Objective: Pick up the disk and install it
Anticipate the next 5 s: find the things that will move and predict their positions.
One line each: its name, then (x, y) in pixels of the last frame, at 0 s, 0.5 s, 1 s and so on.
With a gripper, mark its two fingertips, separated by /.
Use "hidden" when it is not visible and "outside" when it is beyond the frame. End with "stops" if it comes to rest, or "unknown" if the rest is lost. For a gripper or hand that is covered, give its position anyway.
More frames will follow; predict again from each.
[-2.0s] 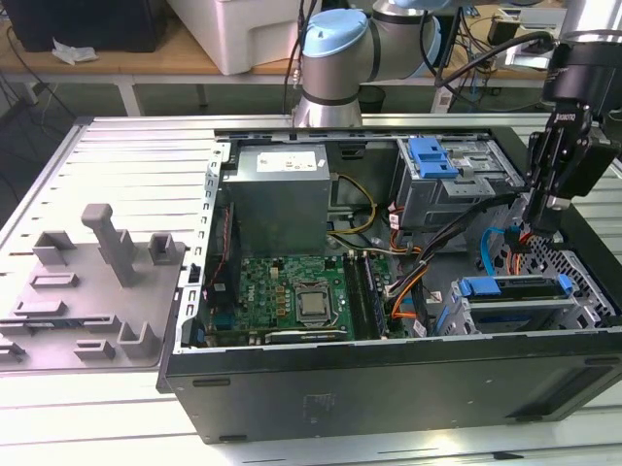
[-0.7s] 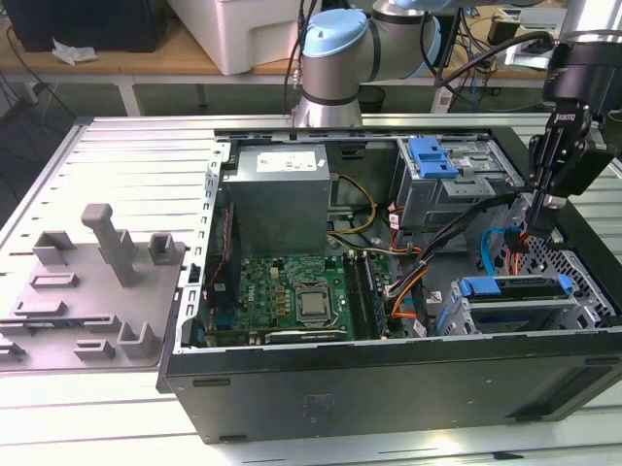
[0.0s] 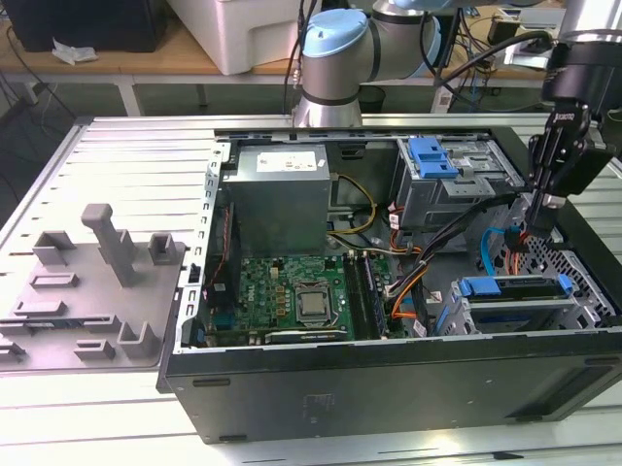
black SATA power connector: (532, 229) (531, 227) (529, 225) (528, 226) (528, 230) (530, 235) (531, 240) (531, 245) (532, 247) stops
gripper: (540, 223)/(542, 225) (539, 221)/(541, 223) (536, 219)/(539, 220) (534, 221)/(536, 222) (537, 226)/(539, 228) (538, 230)/(540, 232) (538, 234)/(541, 236) (539, 240)/(542, 242) (539, 244)/(542, 246) stops

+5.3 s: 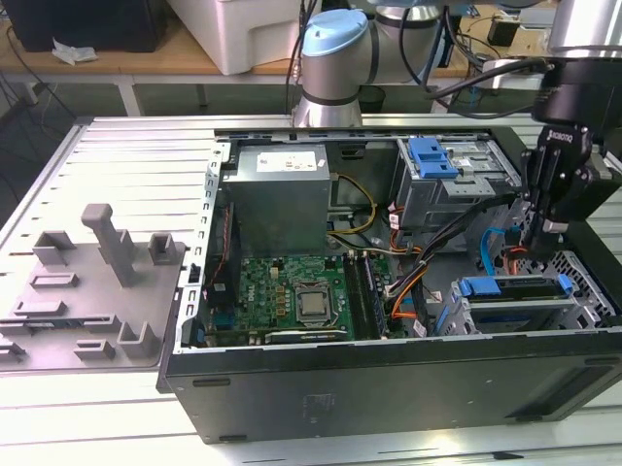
gripper: (540, 247)/(543, 250) (535, 248)/(539, 251) (537, 249)/(540, 252) (533, 250)/(537, 252) (531, 249)/(534, 252) (528, 249)/(532, 252) (526, 251)/(529, 254) (525, 251)/(528, 255) (525, 251)/(528, 254) (527, 249)/(530, 252) (531, 251)/(534, 255)

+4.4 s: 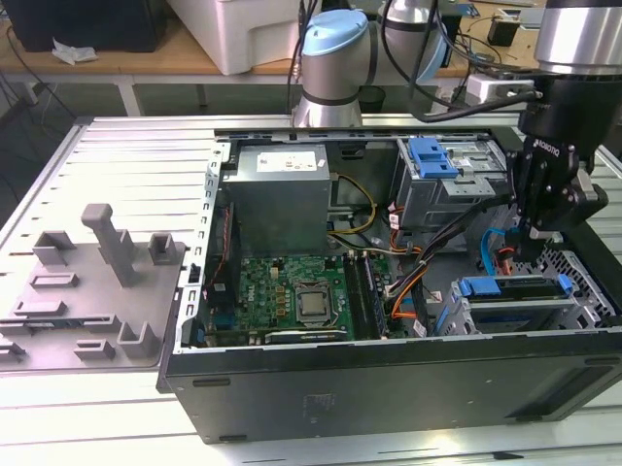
black SATA power connector: (522, 252) (525, 255) (527, 257) (529, 259) (530, 262) (530, 265) (531, 269) (532, 272) stops
gripper: (526, 249)/(529, 252) (529, 250)/(533, 254) (535, 253)/(538, 256) (534, 254)/(537, 258) (534, 257)/(537, 261) (535, 259)/(538, 263) (537, 263)/(541, 267) stops

